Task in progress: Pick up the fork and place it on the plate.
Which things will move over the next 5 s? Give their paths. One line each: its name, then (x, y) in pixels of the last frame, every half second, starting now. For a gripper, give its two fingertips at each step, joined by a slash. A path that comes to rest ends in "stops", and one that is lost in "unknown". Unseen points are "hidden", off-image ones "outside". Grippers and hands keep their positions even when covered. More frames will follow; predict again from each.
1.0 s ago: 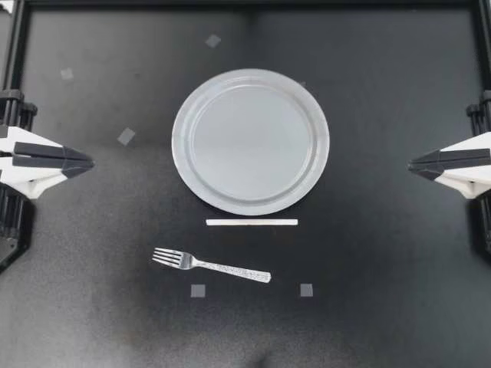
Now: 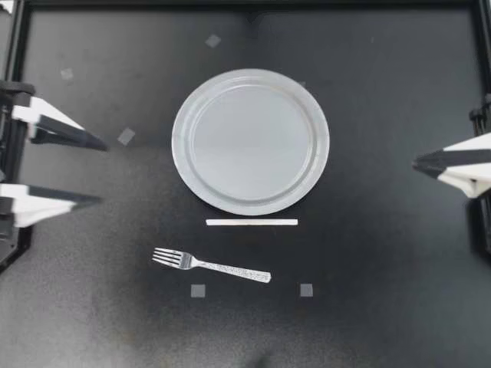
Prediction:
robot's left gripper: (103, 141)/(94, 206) (129, 145)/(121, 205) (189, 197)/(181, 242) (218, 222)/(210, 263) (220, 249)/(214, 291) (219, 262)/(214, 303) (214, 256)/(208, 295) (213, 259)/(209, 288) (210, 272)/(210, 274) (219, 265)/(219, 267) (194, 230)/(193, 233)
robot's right gripper: (424, 158)/(424, 158) (400, 164)/(400, 164) (398, 166)/(398, 166) (403, 168)/(403, 168) (403, 168)/(403, 168) (405, 171)/(405, 171) (405, 171)/(405, 171) (405, 171)/(405, 171) (405, 170)/(405, 170) (406, 167)/(406, 167) (437, 195)/(437, 195)

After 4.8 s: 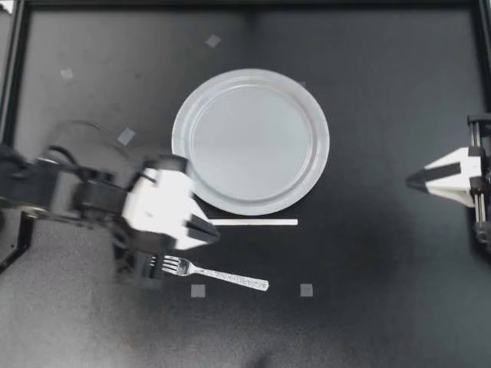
robot's left gripper: (216, 237)/(215, 239) (143, 217)/(142, 219) (75, 215)/(75, 217) (65, 218)/(64, 221) stops
robot's right gripper: (415, 179)/(415, 179) (438, 197)/(438, 197) (434, 201)/(434, 201) (435, 199)/(435, 199) (448, 192)/(448, 192) stops

